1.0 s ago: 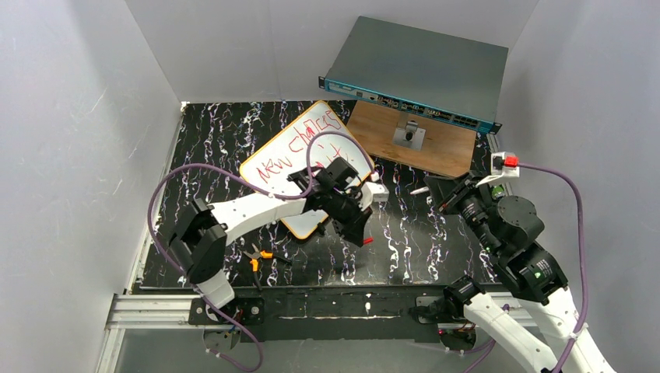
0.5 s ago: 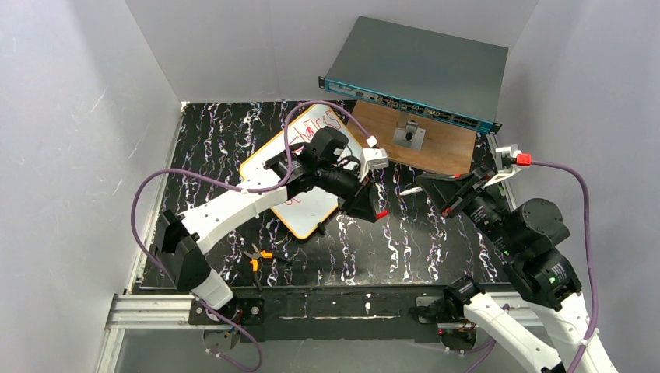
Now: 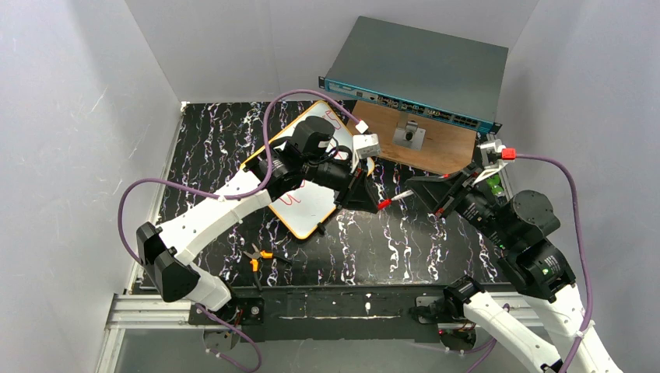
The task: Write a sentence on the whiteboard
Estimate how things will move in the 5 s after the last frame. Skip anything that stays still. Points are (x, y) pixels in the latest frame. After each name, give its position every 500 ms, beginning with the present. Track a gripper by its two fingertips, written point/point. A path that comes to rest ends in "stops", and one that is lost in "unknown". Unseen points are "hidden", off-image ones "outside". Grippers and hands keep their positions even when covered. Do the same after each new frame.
red marker cap: (384, 204) (384, 202) (385, 201) (387, 201) (389, 203) (388, 198) (388, 197) (389, 194) (388, 188) (382, 190) (385, 208)
white marker pen: (405, 194) (404, 193) (403, 192) (405, 193) (407, 196) (404, 191) (403, 191) (404, 187) (403, 181) (397, 181) (397, 199)
robot's left gripper: (378, 209)/(378, 210) (380, 207)/(380, 208) (382, 205)/(382, 206) (382, 204)/(382, 205) (382, 203)/(382, 204) (384, 199)/(384, 200) (382, 197)/(382, 198) (385, 195)/(385, 196) (392, 183)/(393, 184) (394, 171)/(394, 171) (360, 169)/(370, 189)
robot's right gripper: (407, 179)/(409, 178) (404, 180)/(406, 179) (404, 176)/(406, 175) (408, 180)/(410, 179) (405, 182)/(407, 180) (403, 175)/(404, 174) (400, 178)/(402, 177) (399, 176)/(401, 175) (400, 167)/(402, 166) (391, 165)/(393, 165) (394, 193)/(396, 194)

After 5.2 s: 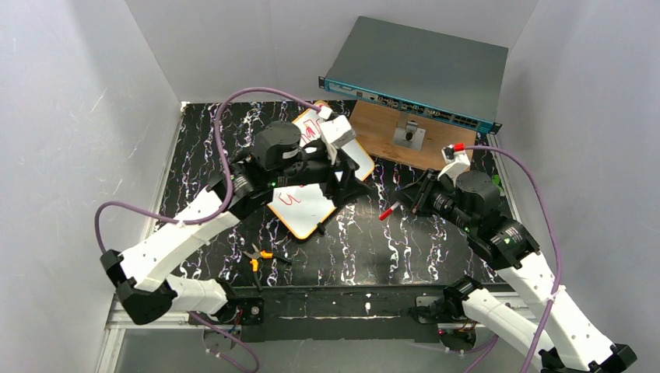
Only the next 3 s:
red marker cap: (386, 214) (381, 224) (370, 236) (363, 237) stops
white marker pen: (397, 205) (391, 214) (378, 223) (369, 222) stops
robot's left gripper: (361, 169)/(371, 189) (325, 179)/(346, 204) (283, 201)/(310, 221) (261, 203)/(292, 216) (231, 196)/(264, 202) (203, 202)/(233, 196) (198, 204)/(227, 194)
robot's right gripper: (394, 193)/(396, 194) (388, 205)/(391, 207) (375, 216)/(390, 226) (385, 213)/(405, 225) (398, 200)/(421, 209) (407, 197)/(430, 211) (400, 205)/(422, 220)

